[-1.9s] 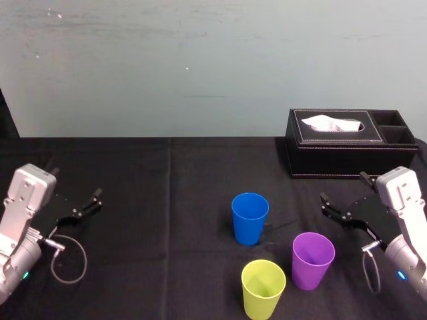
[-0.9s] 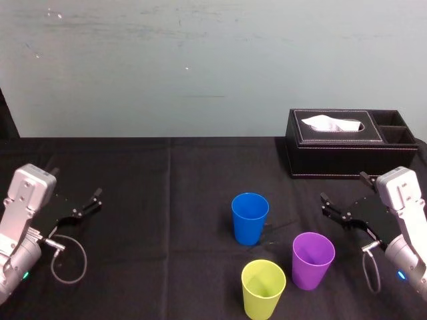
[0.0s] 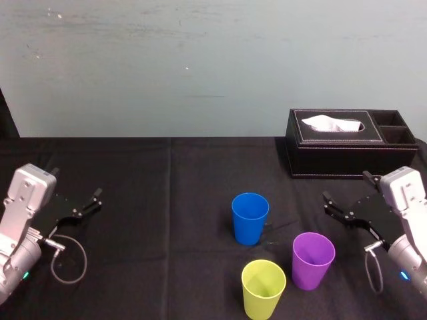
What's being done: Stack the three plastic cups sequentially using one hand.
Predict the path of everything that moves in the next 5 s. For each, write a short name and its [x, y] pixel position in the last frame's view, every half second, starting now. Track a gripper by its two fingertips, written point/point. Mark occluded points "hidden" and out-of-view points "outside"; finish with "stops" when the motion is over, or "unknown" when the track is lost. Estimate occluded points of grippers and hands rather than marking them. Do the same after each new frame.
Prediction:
purple plastic cup: [312, 260] [312, 260] [312, 260] [312, 260] [312, 260] [312, 260] [312, 260] [312, 260] [312, 260] [313, 258] [311, 241]
robot's right gripper: [327, 191]/[364, 173] [344, 198]/[383, 182] [359, 256]/[397, 241] [332, 297]/[367, 278] [311, 289]/[346, 269] [304, 280]/[339, 259] [298, 271]/[334, 253] [292, 267]/[327, 250] [292, 268]/[327, 250] [296, 265]/[322, 252] [295, 252]/[321, 239]

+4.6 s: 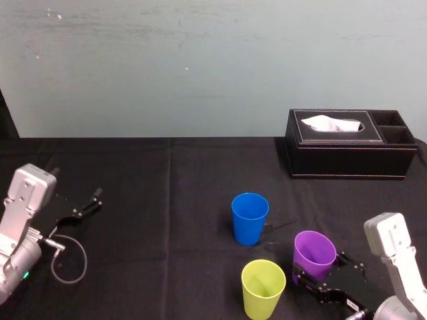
purple plastic cup: [313, 258] [311, 237] [291, 201] [272, 173] [258, 180] [255, 186] [252, 191] [252, 194] [250, 209] [250, 213] [250, 213]
robot's right gripper: [296, 265]/[322, 252] [295, 245]/[320, 231] [280, 188]/[304, 174] [255, 180]/[279, 167] [242, 188]/[265, 174] [239, 194]/[262, 180] [238, 199]/[261, 185] [238, 200]/[261, 187] [234, 203]/[266, 184] [234, 203]/[266, 184] [242, 190]/[275, 171]

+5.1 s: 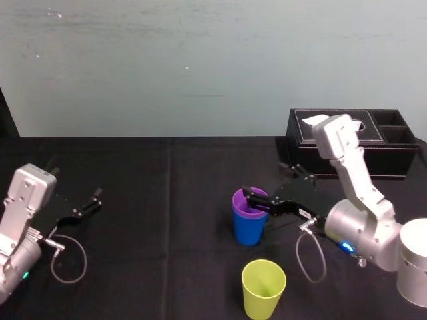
robot's right gripper: [245, 187]/[278, 167] [269, 237]/[302, 212] [291, 311]/[319, 277] outside/[306, 301] outside/[299, 298] outside/[287, 291] [253, 319]/[283, 288] [249, 314]/[280, 284] [245, 310]/[276, 280] [240, 306]/[270, 276] [237, 303]/[268, 274]

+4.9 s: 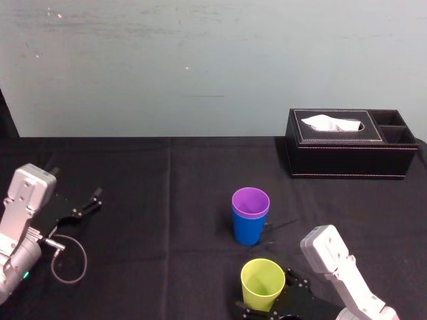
lime green plastic cup: [262, 288] [261, 288] [261, 287] [259, 271] [256, 229] [253, 188] [252, 179] [252, 179] [252, 182] [252, 186] [251, 200]
robot's right gripper: [238, 303]/[268, 274] [236, 302]/[267, 274] [239, 300]/[264, 276] [240, 298]/[262, 278] [240, 256]/[263, 237] [231, 195]/[254, 177] [232, 187]/[254, 172] [233, 186]/[255, 172] [232, 190]/[254, 176] [233, 193]/[255, 179] [233, 194]/[257, 179]

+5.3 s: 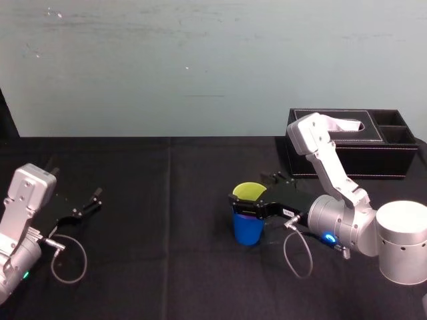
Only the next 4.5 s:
robot's right gripper: [230, 196]/[260, 177] [230, 191]/[262, 171] [272, 164]/[311, 151] [320, 188]/[362, 182] [314, 202]/[356, 195] stops

